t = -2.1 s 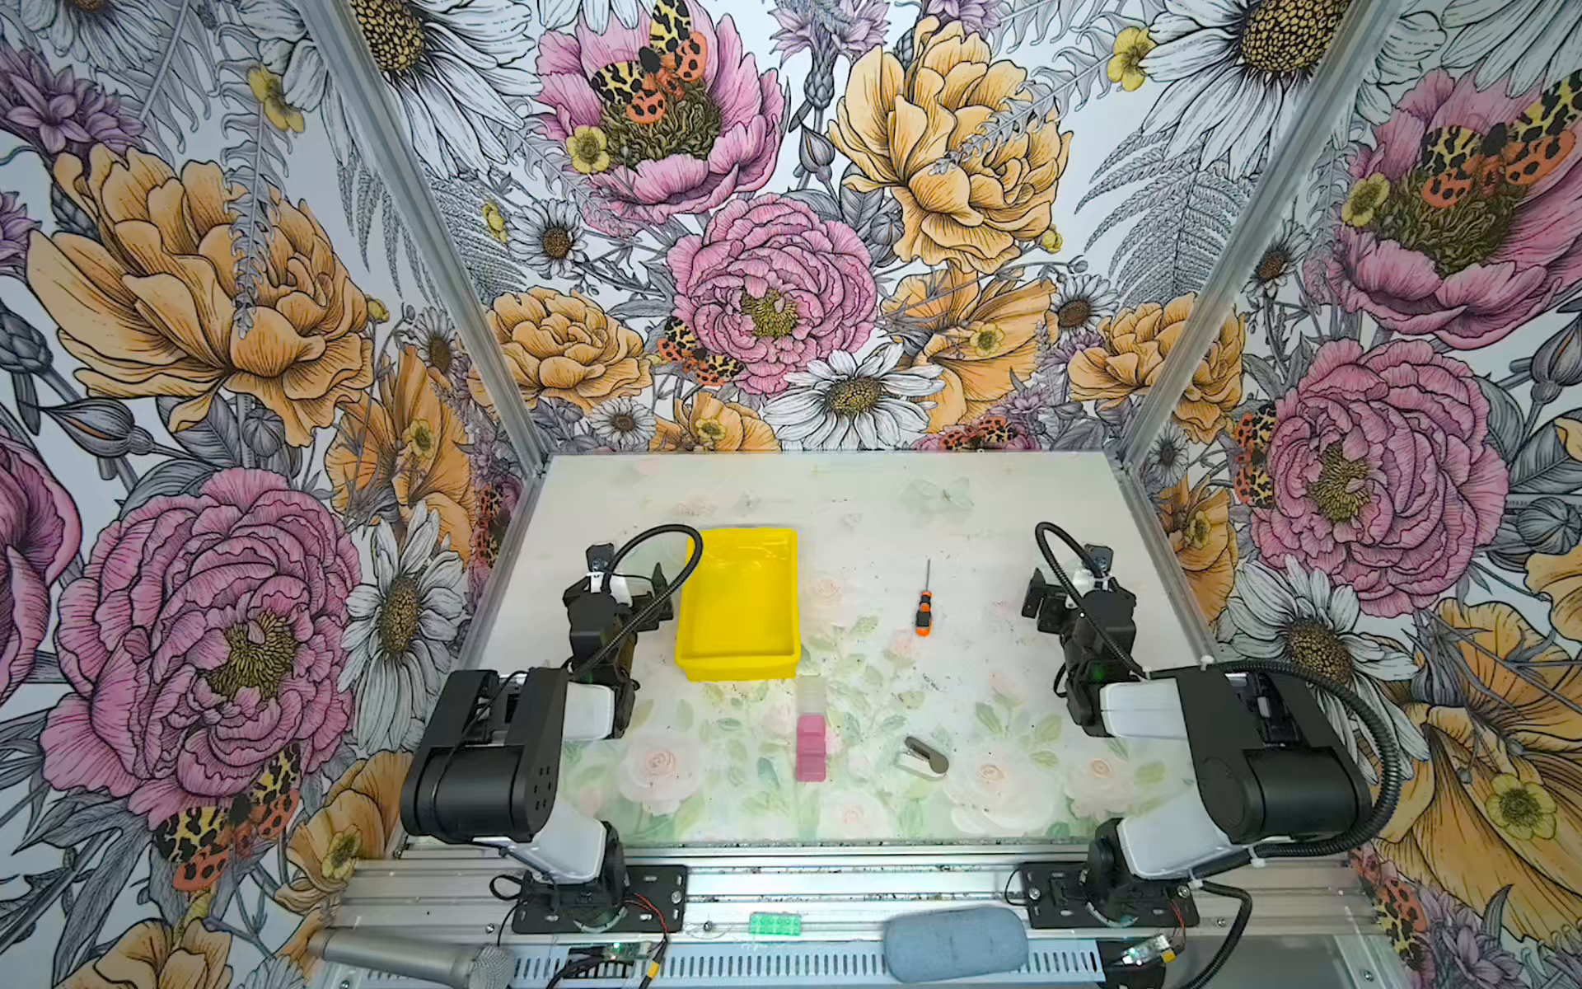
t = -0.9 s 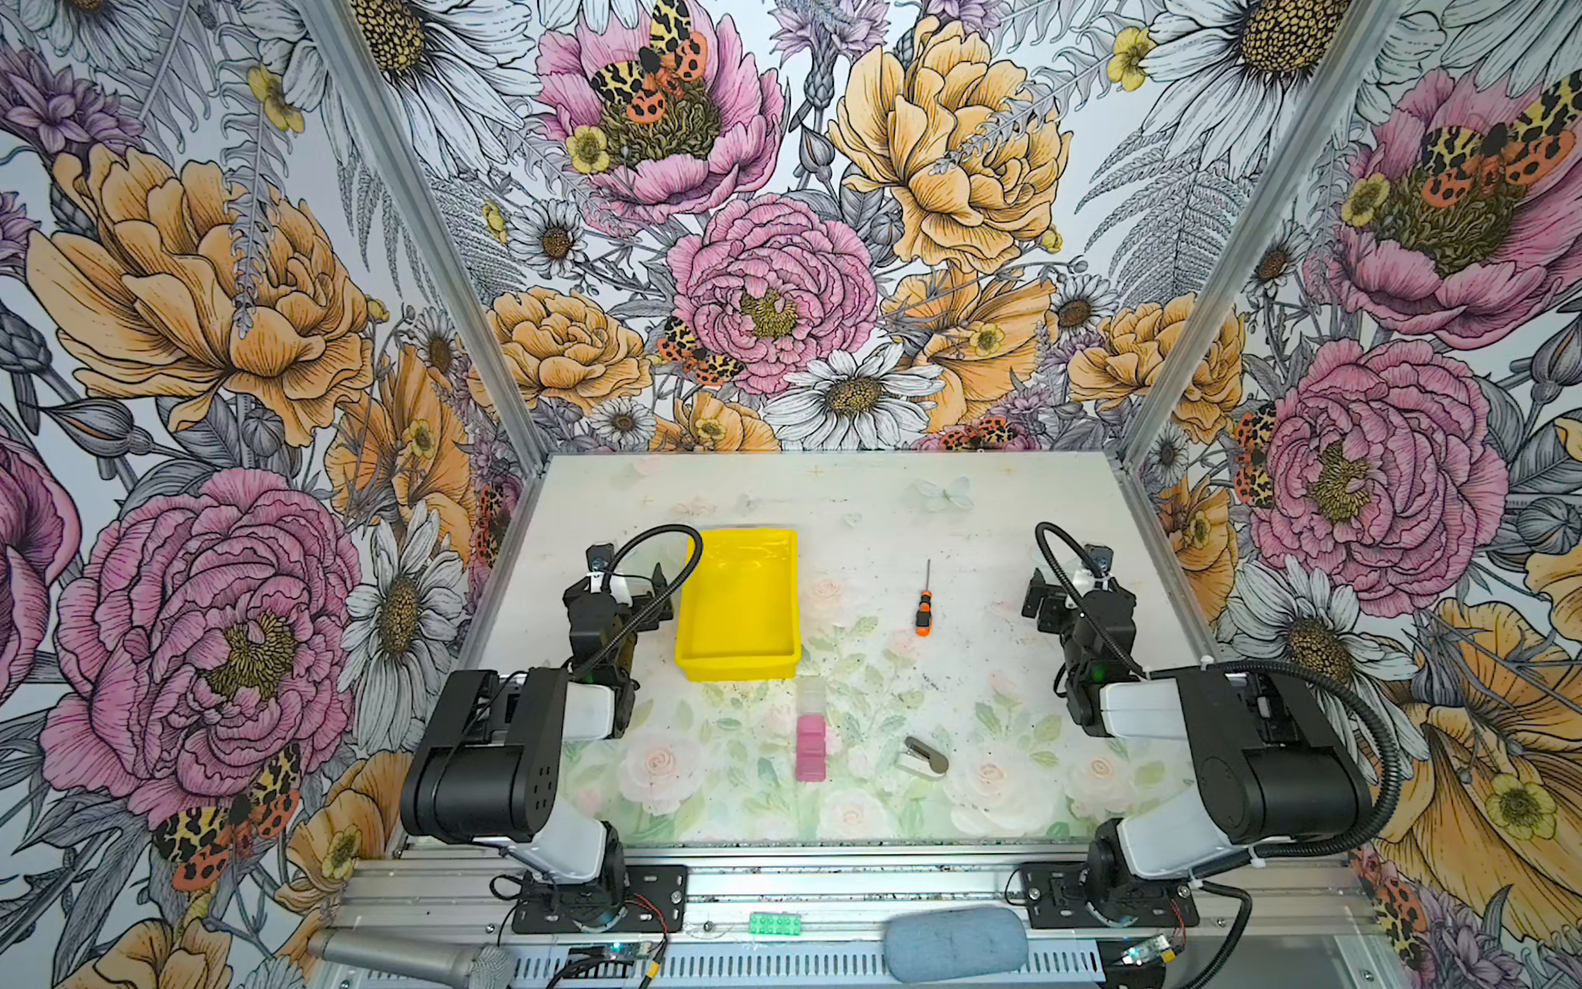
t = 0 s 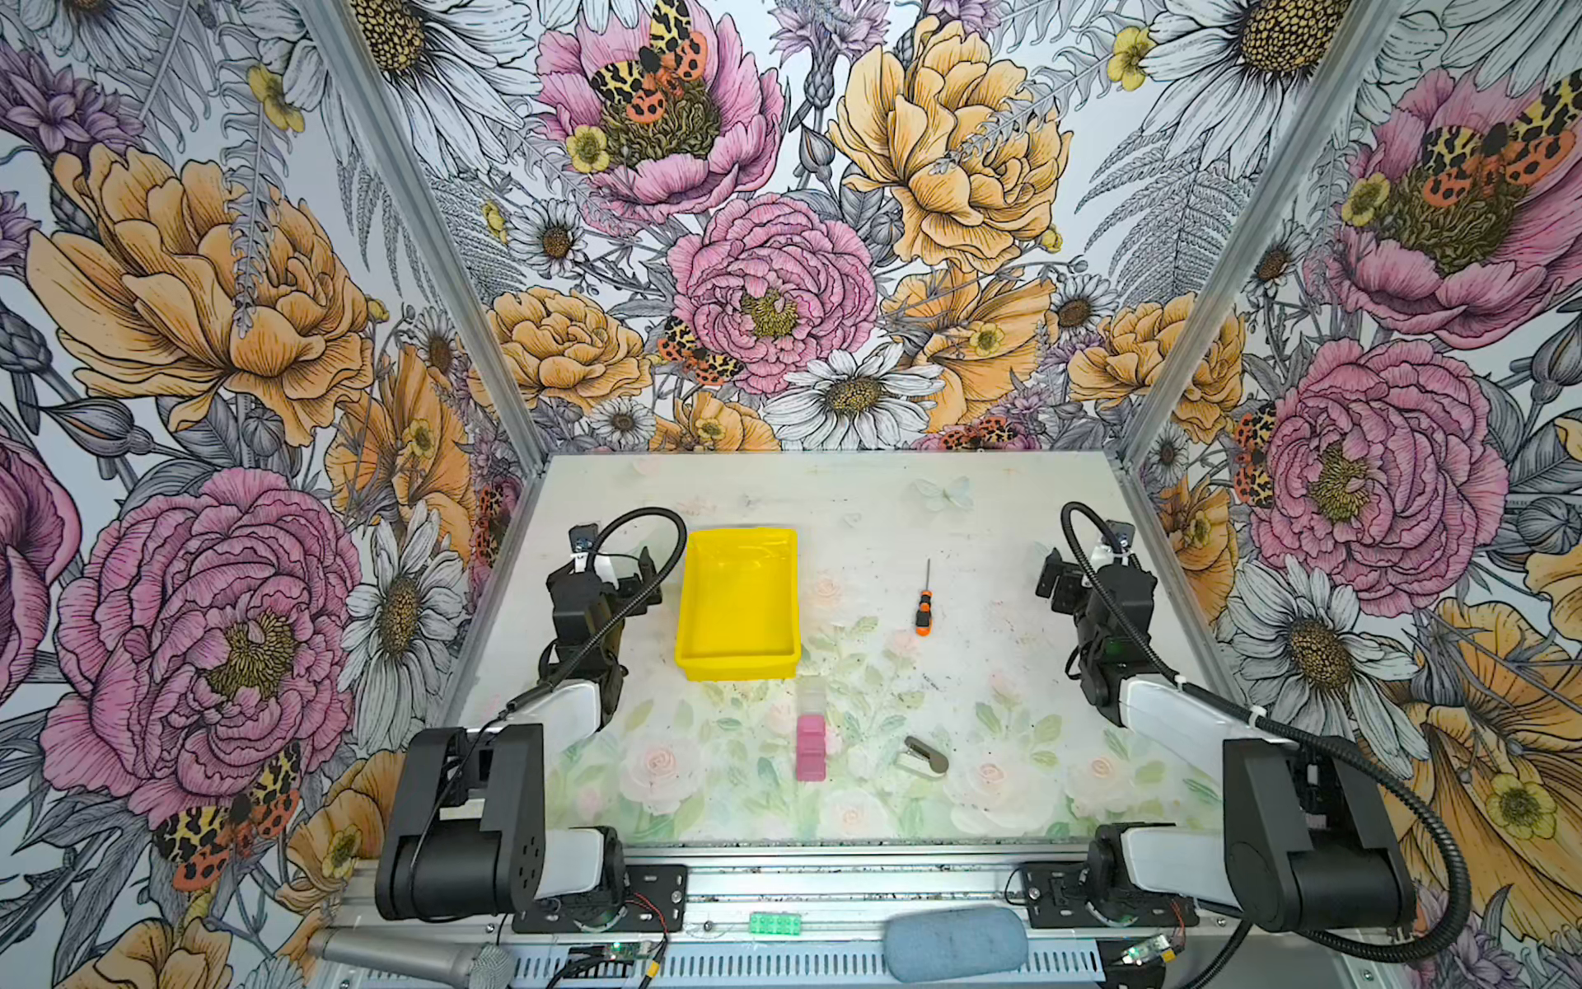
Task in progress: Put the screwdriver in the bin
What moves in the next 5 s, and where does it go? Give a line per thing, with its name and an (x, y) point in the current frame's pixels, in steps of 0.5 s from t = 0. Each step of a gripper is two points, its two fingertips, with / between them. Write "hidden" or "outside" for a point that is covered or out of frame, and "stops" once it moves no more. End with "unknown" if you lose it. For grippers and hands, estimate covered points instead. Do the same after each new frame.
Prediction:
robot's left gripper: (584, 560)/(647, 552) (576, 553)/(641, 539) (633, 554)/(693, 537) (690, 566)/(748, 554) (752, 594)/(810, 593) (755, 598)/(813, 597) (744, 594)/(803, 592) (728, 597)/(787, 593) (710, 597)/(770, 591) (684, 601)/(743, 588) (647, 604)/(703, 583)
robot's right gripper: (1054, 552)/(1121, 566) (1075, 519)/(1142, 545) (1037, 533)/(1104, 556) (971, 559)/(1035, 575) (931, 571)/(991, 583) (912, 595)/(964, 603) (912, 604)/(954, 610) (923, 608)/(936, 609) (923, 609)/(942, 612) (929, 608)/(940, 610) (931, 593)/(941, 594)

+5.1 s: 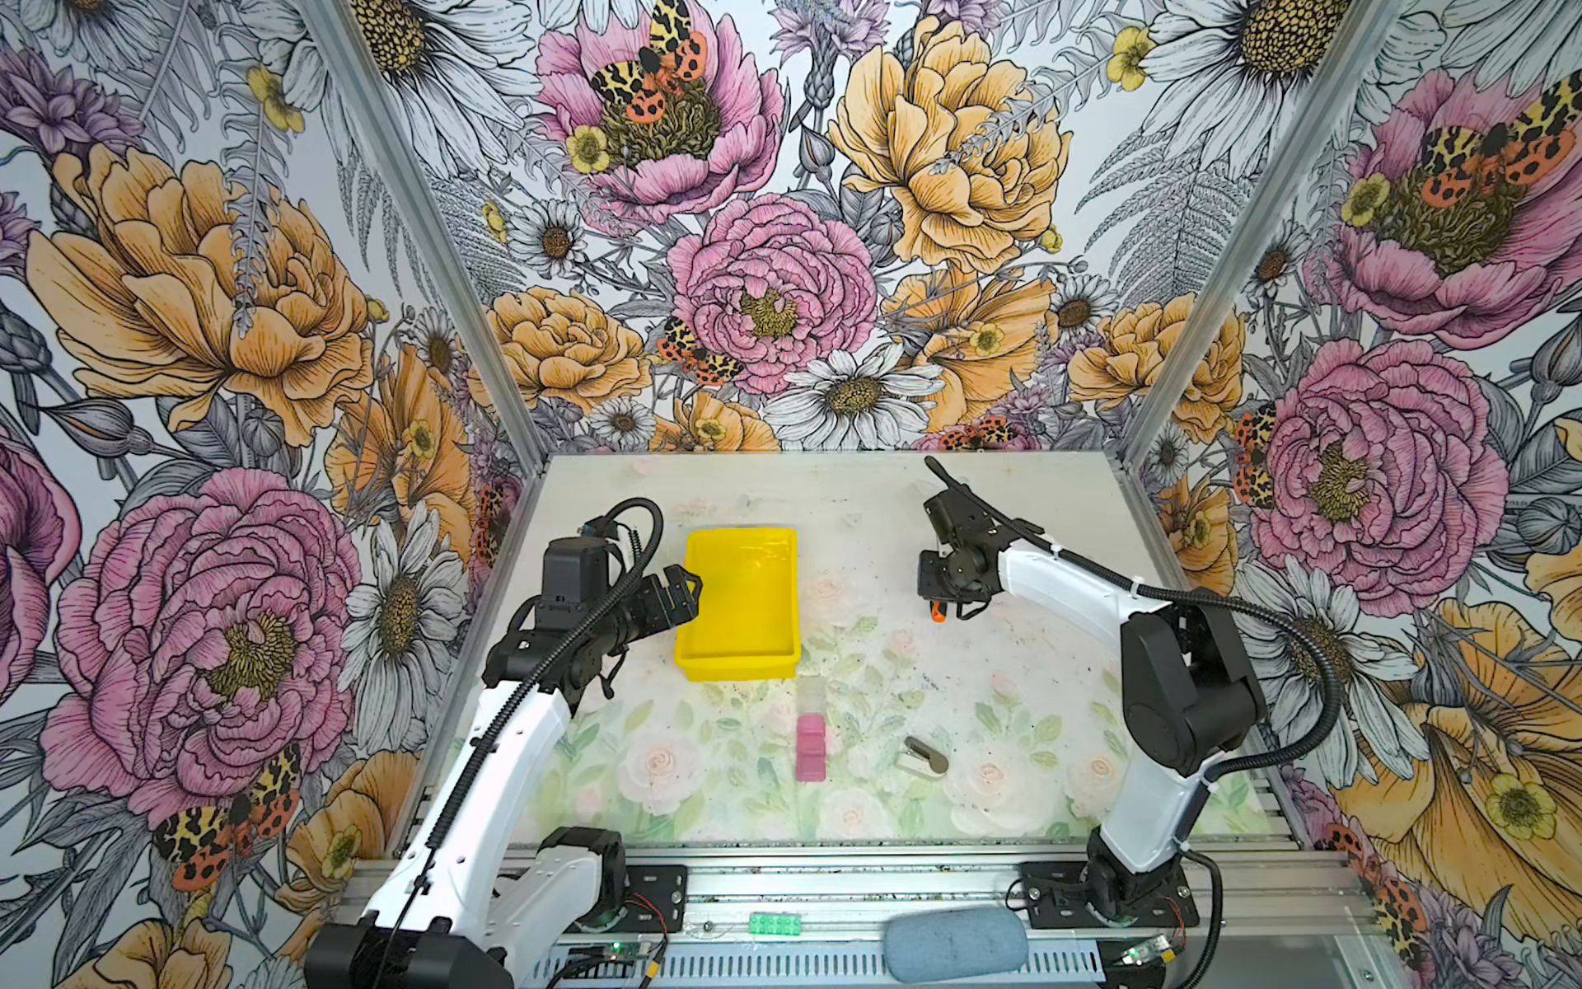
orange and black screwdriver: (937, 586) (900, 573) (855, 564) (797, 556) (756, 579) (748, 603) (747, 618) (728, 624) (709, 626) (713, 626) (726, 626)
robot's left gripper: (643, 604)/(700, 583) (632, 606)/(691, 586) (620, 612)/(677, 589) (626, 616)/(681, 594) (624, 613)/(679, 591) (621, 614)/(677, 592) (619, 616)/(675, 594) (616, 616)/(672, 594) (616, 617)/(675, 597) (591, 591)/(653, 570) (584, 569)/(647, 557)
robot's right gripper: (931, 587)/(942, 588) (916, 579)/(927, 580) (860, 570)/(870, 570) (789, 560)/(800, 561) (736, 588)/(747, 589) (738, 607)/(748, 608) (740, 617)/(750, 617) (734, 617)/(755, 616) (729, 581)/(772, 575) (885, 545)/(950, 546) (1032, 570)/(1096, 587)

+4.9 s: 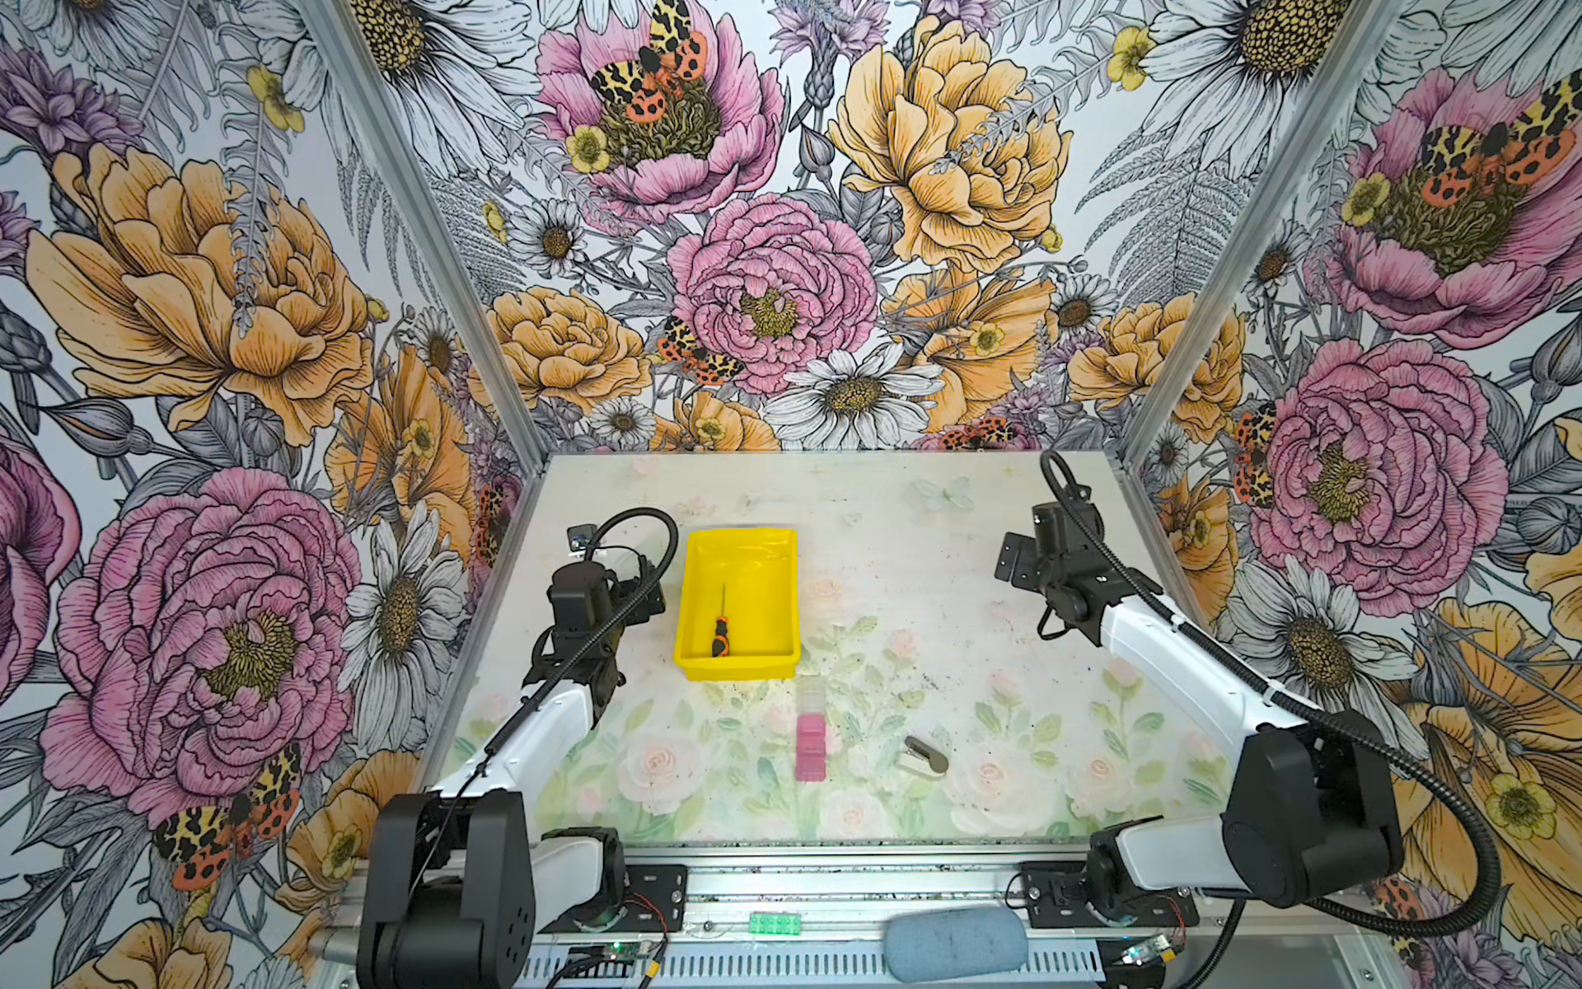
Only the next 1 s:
orange and black screwdriver: (722, 626) (737, 626) (759, 623)

